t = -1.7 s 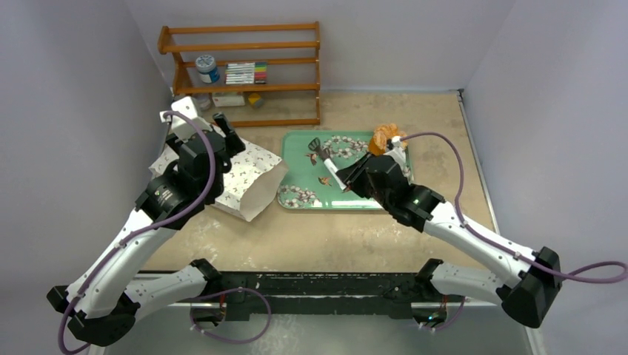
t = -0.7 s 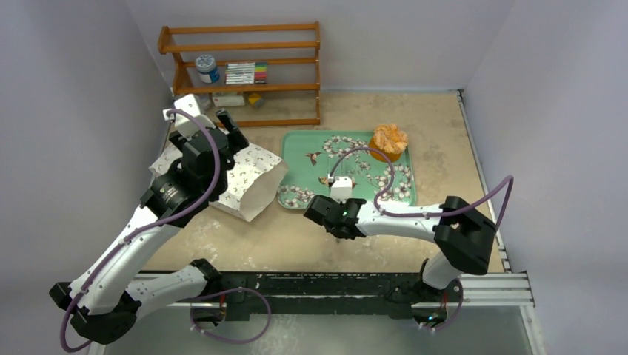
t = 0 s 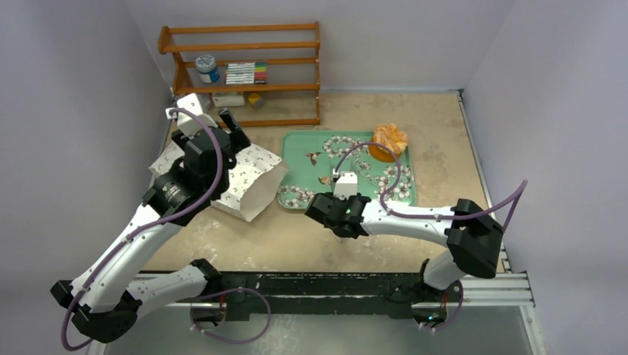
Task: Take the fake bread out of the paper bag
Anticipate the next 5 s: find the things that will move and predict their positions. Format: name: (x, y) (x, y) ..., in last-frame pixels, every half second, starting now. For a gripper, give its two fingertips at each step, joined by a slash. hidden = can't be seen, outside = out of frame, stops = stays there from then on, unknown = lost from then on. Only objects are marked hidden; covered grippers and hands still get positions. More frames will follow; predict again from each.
metal tongs: (341, 206) (341, 206) (341, 206) (341, 204) (333, 199) (326, 194) (323, 189) (324, 183) (323, 179) (324, 186) (327, 203)
robot's left gripper: (208, 135)/(236, 123) (212, 134)/(241, 123) (217, 137)/(245, 127) (243, 143)/(271, 136) (269, 152)/(296, 148) (282, 154)/(309, 151) (285, 154)/(308, 152) (291, 153)/(297, 152) (286, 152)/(292, 151) (274, 145)/(300, 141) (257, 137)/(285, 130)
robot's right gripper: (334, 217)/(350, 217) (333, 209)/(357, 211) (345, 190)/(363, 194) (345, 186)/(358, 189) (352, 191)/(352, 191) (331, 177)/(331, 177) (329, 172)/(329, 172) (334, 167)/(334, 167) (337, 164)/(337, 164) (331, 168)/(331, 168) (329, 191)/(329, 191)

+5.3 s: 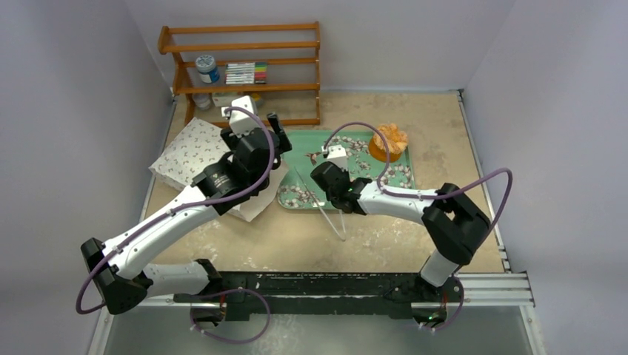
metal tongs: (329, 202) (330, 206) (330, 206) (330, 206) (330, 206) (330, 206) (330, 206) (330, 204) (331, 201) (329, 209) (322, 214)
robot's left gripper: (252, 137)/(280, 128) (252, 138)/(280, 130) (248, 141)/(276, 133) (238, 145)/(266, 137) (238, 147)/(265, 139) (238, 147)/(265, 139) (238, 147)/(265, 139) (234, 149)/(260, 140) (224, 150)/(251, 140) (214, 151)/(241, 139) (202, 151)/(229, 137)
robot's right gripper: (335, 187)/(335, 187) (326, 191)/(343, 188) (322, 180)/(340, 177) (320, 189)/(343, 186) (319, 201)/(344, 196) (318, 205)/(342, 200) (318, 207)/(339, 203) (320, 206)/(337, 202) (323, 203)/(339, 199) (320, 213)/(336, 207) (313, 218)/(329, 212)

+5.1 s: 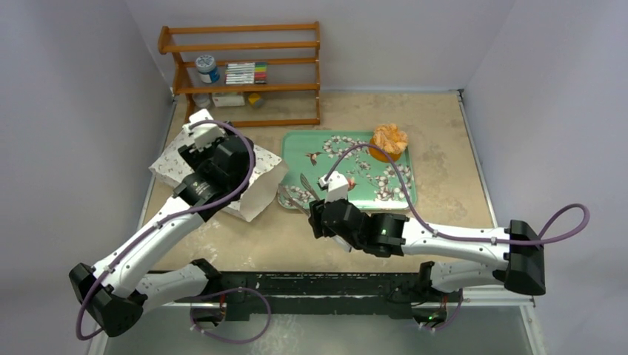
metal tongs: (320, 216) (307, 219) (292, 214) (282, 198) (275, 189) (268, 182) (267, 180) (265, 178) stops
robot's right gripper: (310, 219)/(326, 212) (301, 224)/(315, 216) (288, 222)/(302, 213) (281, 205)/(295, 197) (276, 194)/(288, 187) (270, 187)/(283, 181) (269, 183)/(280, 178) (266, 181)/(276, 176) (269, 178)/(277, 174) (264, 181)/(277, 174) (269, 179)/(270, 178)

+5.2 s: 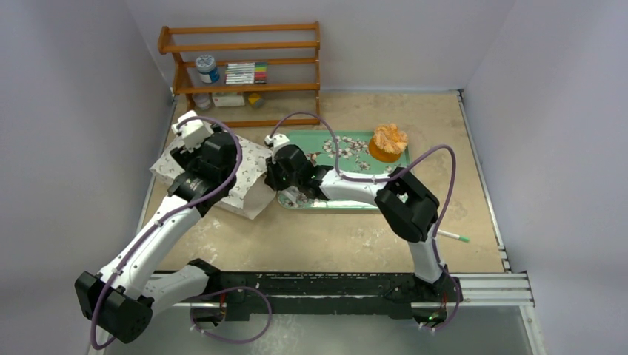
white patterned paper bag: (219, 169) (216, 177) (214, 185) stops
metal tongs: (261, 177) (273, 197) (284, 218) (303, 247) (312, 277) (306, 283) (307, 263) (308, 228) (309, 208) (310, 203) (306, 209)
long braided fake bread: hidden hidden (249, 186) (264, 208) (277, 238) (260, 238) (259, 208) (279, 173) (295, 162) stops
robot's left gripper: (193, 156)/(217, 141) (200, 157)/(224, 143) (205, 157)/(227, 144) (207, 154)/(230, 141) (210, 145)/(234, 133) (202, 141)/(226, 129) (187, 136)/(210, 123) (183, 136)/(206, 122) (182, 142)/(205, 127) (183, 148)/(206, 134) (182, 149)/(206, 134)
robot's right gripper: (267, 181)/(270, 180) (275, 193)/(279, 190) (285, 224)/(289, 221) (303, 252)/(308, 249) (319, 290)/(324, 286) (322, 298)/(327, 295) (322, 290)/(327, 285) (322, 211)/(329, 210) (314, 197)/(319, 195) (310, 205)/(315, 204) (306, 213)/(310, 211)

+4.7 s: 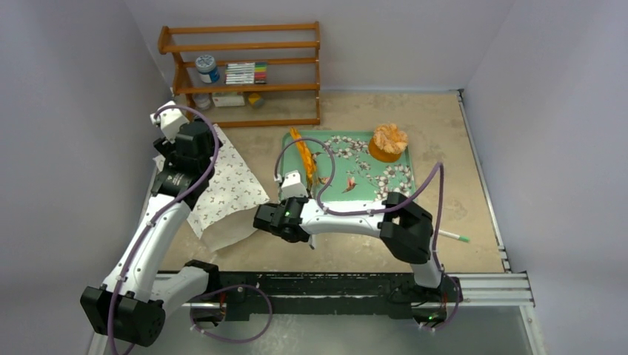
metal tongs: (311, 206) (303, 210) (297, 212) (299, 215) (305, 219) (308, 224) (304, 211) (299, 208) (296, 213) (297, 219) (298, 224)
long braided fake bread: (304, 159) (296, 160) (290, 161) (290, 164) (299, 168) (302, 171) (299, 160) (292, 156) (288, 157) stops
robot's right gripper: (312, 209)/(316, 207) (301, 214)/(306, 213) (293, 216)/(299, 214) (297, 218)/(303, 217) (305, 222)/(312, 220) (312, 230)/(319, 229) (302, 213)/(309, 212) (296, 214)/(302, 213) (293, 219)/(303, 217) (291, 223)/(303, 220) (291, 231)/(303, 228)

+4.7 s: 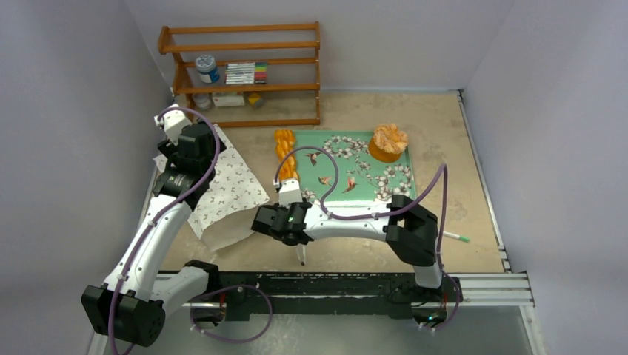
metal tongs: (297, 221) (299, 227) (302, 225) (305, 191) (303, 157) (297, 154) (299, 162) (301, 161) (303, 161) (298, 217) (289, 252)
robot's left gripper: (187, 152)/(210, 138) (187, 153)/(210, 138) (187, 153)/(210, 138) (187, 153)/(211, 138) (188, 153)/(211, 139) (188, 154)/(212, 140) (188, 154)/(212, 140) (188, 154)/(211, 140) (165, 149)/(189, 131) (153, 158)/(173, 139) (149, 166)/(168, 147)
robot's right gripper: (291, 225)/(303, 223) (289, 236)/(301, 234) (297, 235)/(309, 234) (302, 206)/(313, 206) (293, 153)/(303, 153) (286, 156)/(295, 155) (296, 171)/(304, 170) (296, 162)/(304, 161) (297, 160)/(305, 158) (300, 229)/(307, 224) (294, 273)/(300, 265)

